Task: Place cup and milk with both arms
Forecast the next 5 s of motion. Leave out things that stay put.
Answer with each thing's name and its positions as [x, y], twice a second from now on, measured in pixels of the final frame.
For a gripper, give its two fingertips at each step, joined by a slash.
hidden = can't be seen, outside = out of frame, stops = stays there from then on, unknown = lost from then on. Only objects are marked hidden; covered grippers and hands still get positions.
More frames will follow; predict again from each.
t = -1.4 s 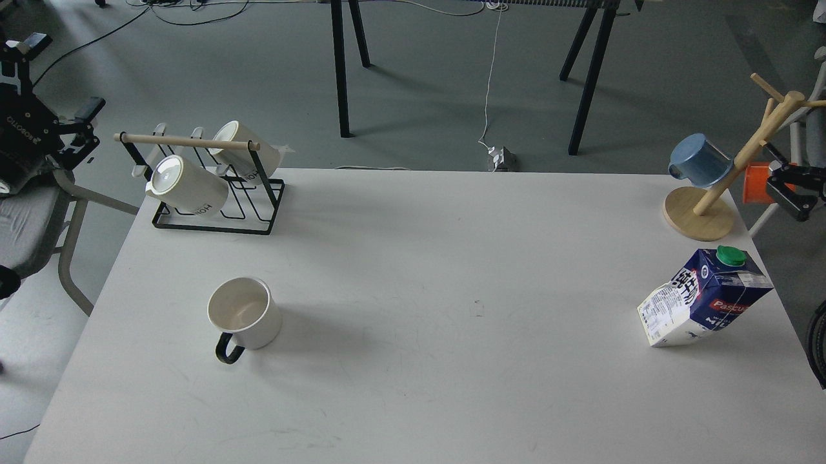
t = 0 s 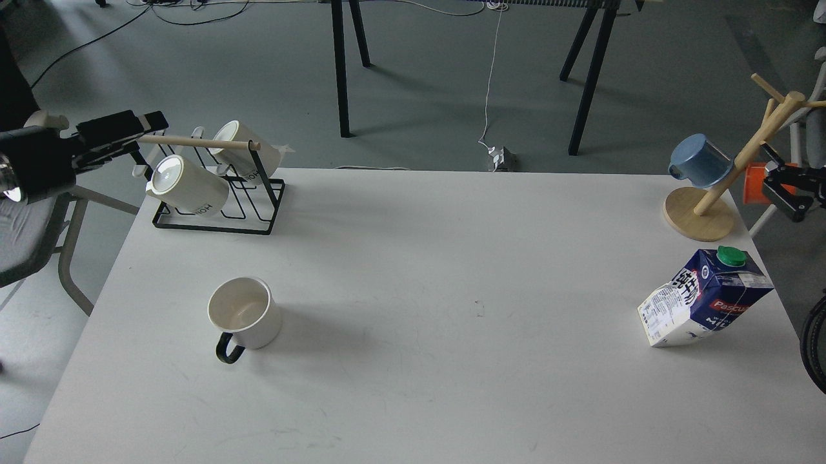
white mug with black handle: [245, 317] [245, 317] [245, 317] [245, 317] [248, 318] [249, 312] [327, 302] [437, 292] [438, 314] [432, 316] [431, 316]
robot's left gripper: [168, 136]/[139, 154] [211, 257]/[171, 242] [232, 293]/[195, 277] [247, 304]/[216, 291] [237, 290]/[237, 290] [226, 285]/[226, 284] [327, 216]/[327, 216] [423, 262]/[422, 262] [427, 289]/[422, 286] [419, 285]/[391, 270] [287, 137]/[276, 166]
robot's right gripper: outside/[765, 154] outside/[767, 156] outside/[765, 159] outside/[765, 161] outside/[766, 161] outside/[767, 162] outside/[779, 169] outside/[785, 165] outside/[782, 167] outside/[784, 164] outside

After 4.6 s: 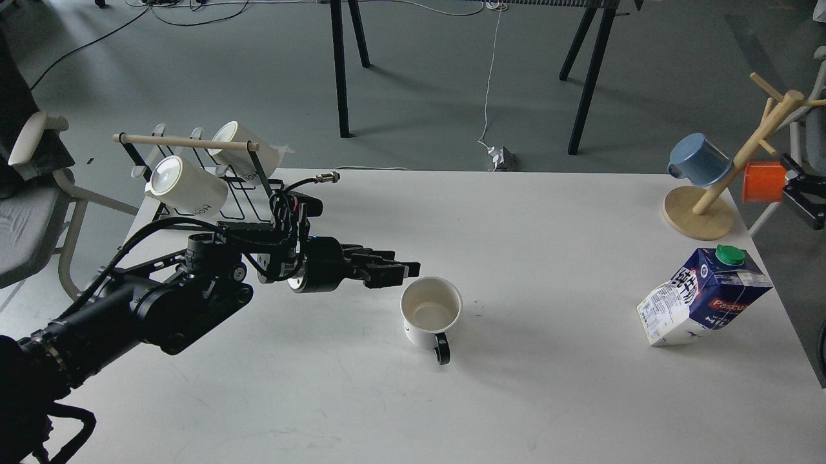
blue and white milk carton: [702, 298] [702, 298] [702, 298] [702, 298] [702, 298] [702, 295] [700, 292] [614, 277] [551, 273] [518, 283] [514, 286]
robot's left gripper: [415, 273]/[387, 262] [240, 113]/[236, 149] [199, 123]/[202, 162] [202, 133]/[204, 172] [205, 147]/[206, 185] [204, 156]/[206, 194] [205, 160]/[206, 198] [203, 169]/[203, 206] [208, 172]/[209, 210] [205, 178]/[205, 216] [204, 178]/[204, 216]
robot's right gripper: outside/[785, 163] outside outside [767, 367]/[716, 382] [726, 324]/[679, 339] [724, 300]/[676, 311] [697, 289]/[681, 293] [611, 269]/[598, 277] [536, 270]/[525, 282] [508, 276]/[494, 293] [522, 280]/[490, 320]

